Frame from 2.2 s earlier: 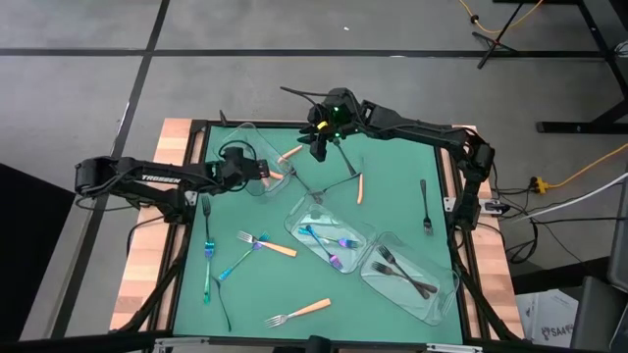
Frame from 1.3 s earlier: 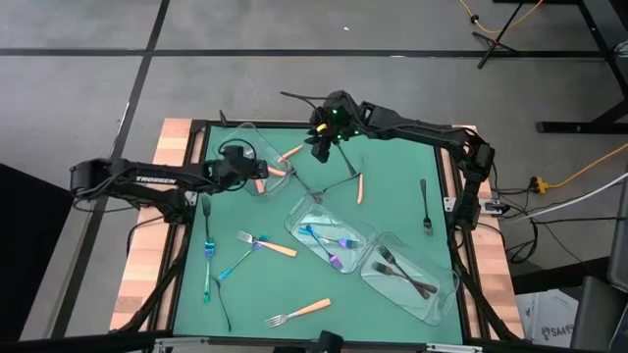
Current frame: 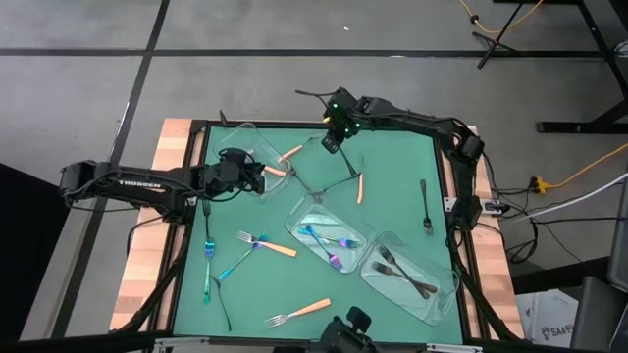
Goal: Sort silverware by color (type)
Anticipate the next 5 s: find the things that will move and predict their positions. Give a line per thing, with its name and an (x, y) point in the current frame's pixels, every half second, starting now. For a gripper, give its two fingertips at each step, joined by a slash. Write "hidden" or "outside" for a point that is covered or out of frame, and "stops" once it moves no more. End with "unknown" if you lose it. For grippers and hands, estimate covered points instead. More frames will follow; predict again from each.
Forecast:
dark metal fork: (344, 157) (344, 157) (344, 157) (344, 157) (344, 157) (342, 153) (342, 161) (341, 170) (345, 183) (365, 215) (386, 246)
robot's right gripper: (329, 138)/(334, 134) (334, 147)/(339, 142) (340, 149)/(345, 145) (340, 154)/(345, 149) (340, 153)/(342, 151) (338, 151)/(338, 151) (327, 144)/(327, 144) (325, 150)/(325, 150) (337, 185)/(337, 185) (341, 217)/(341, 217) (381, 243)/(381, 243)

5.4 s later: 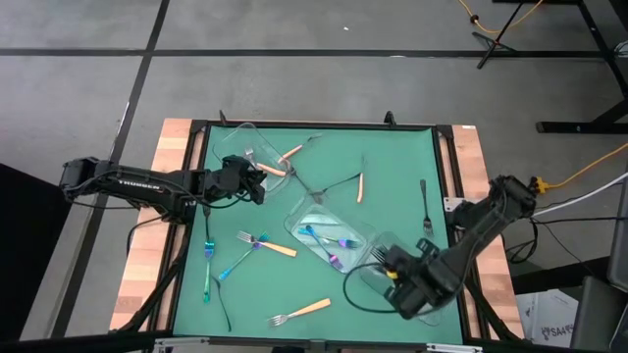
iridescent fork: (223, 304) (223, 304) (223, 304) (223, 304) (223, 304) (223, 304) (223, 304) (222, 304) (221, 305) (220, 306) (234, 292)
robot's left gripper: (264, 172)/(267, 174) (265, 175)/(268, 178) (274, 185)/(276, 189) (246, 237)/(248, 239) (214, 271)/(217, 273) (211, 284)/(215, 286) (219, 294)/(223, 296) (216, 299)/(221, 300) (221, 296)/(224, 297) (223, 297)/(223, 297) (242, 296)/(242, 296)

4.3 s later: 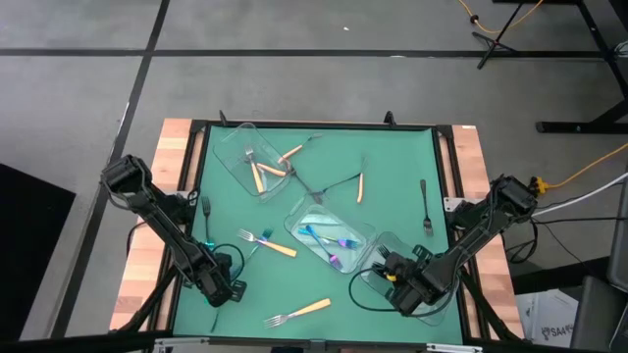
iridescent fork: (220, 305) (220, 308) (256, 268) (283, 237) (296, 226) (311, 231) (324, 233) (325, 231) (325, 230) (327, 230) (331, 228)
robot's left gripper: (224, 296)/(224, 296) (225, 300)/(226, 300) (272, 271)/(272, 271) (304, 225)/(304, 225) (317, 214)/(317, 214) (328, 226)/(328, 226) (328, 230)/(328, 230) (328, 227)/(328, 227) stops
robot's right gripper: (397, 276)/(399, 272) (399, 278)/(402, 274) (405, 278)/(407, 273) (401, 274)/(404, 270) (392, 270)/(395, 265) (380, 250)/(383, 245) (369, 217)/(373, 213) (367, 179)/(371, 175) (365, 150)/(369, 147) stops

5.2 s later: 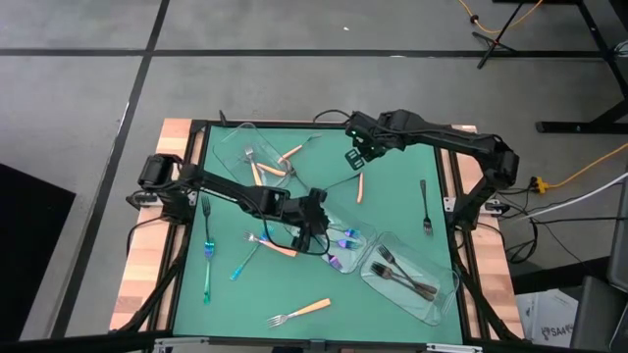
wooden-handled fork: (361, 179) (361, 179) (361, 179) (361, 179) (361, 179) (361, 179) (361, 179) (361, 180) (362, 180) (353, 168) (331, 138)
robot's left gripper: (330, 222)/(328, 227) (315, 193)/(313, 199) (295, 169)/(295, 175) (295, 164)/(295, 169) (295, 164)/(295, 169) (295, 164)/(295, 169) (291, 161)/(291, 167) (275, 152)/(276, 158) (252, 150)/(253, 155) (238, 150)/(240, 156) (238, 150)/(240, 156)
robot's right gripper: (366, 152)/(370, 149) (363, 164)/(367, 162) (359, 174)/(363, 172) (363, 177)/(366, 176) (359, 177)/(363, 176) (360, 180)/(364, 178) (360, 180)/(364, 179) (360, 182)/(364, 181) (362, 182)/(363, 181) (364, 178)/(364, 178) (340, 147)/(340, 147)

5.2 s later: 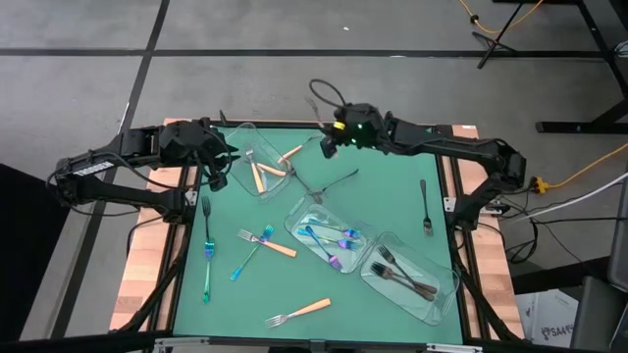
wooden-handled fork: (322, 126) (279, 122) (263, 149) (263, 156) (263, 165) (264, 176) stops
robot's left gripper: (238, 150)/(240, 156) (238, 151)/(240, 156) (238, 151)/(240, 156) (238, 151)/(240, 156) (237, 152)/(239, 157) (228, 164)/(231, 168) (221, 212)/(225, 214) (214, 241)/(218, 242) (206, 266)/(211, 267) stops
robot's right gripper: (324, 128)/(324, 128) (280, 124)/(280, 124) (263, 146)/(263, 146) (265, 156)/(265, 156) (265, 159)/(266, 157) (263, 157)/(265, 155) (274, 146)/(275, 143) (303, 131)/(304, 127) (312, 127)/(313, 123) (313, 129)/(315, 125) (320, 128)/(321, 125)

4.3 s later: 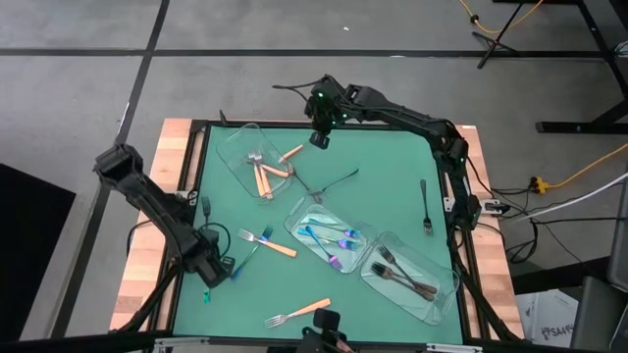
iridescent fork: (208, 272) (208, 272) (209, 272) (221, 268) (250, 249) (286, 227) (314, 217) (325, 227) (327, 229) (322, 232) (320, 233)
robot's left gripper: (205, 267)/(210, 268) (208, 269)/(213, 270) (210, 269)/(213, 270) (218, 271)/(218, 271) (258, 252)/(258, 253) (302, 218)/(302, 219) (327, 214)/(327, 215) (327, 225)/(327, 226) (328, 227)/(328, 228) (329, 225)/(327, 229) (333, 221)/(331, 226)
robot's right gripper: (312, 127)/(313, 123) (315, 129)/(316, 126) (334, 128)/(335, 124) (354, 135)/(355, 131) (371, 147)/(373, 143) (387, 156)/(389, 153) (385, 158)/(387, 155) (384, 157)/(386, 154) (384, 157)/(386, 154) (388, 161)/(390, 158) (392, 164)/(394, 161)

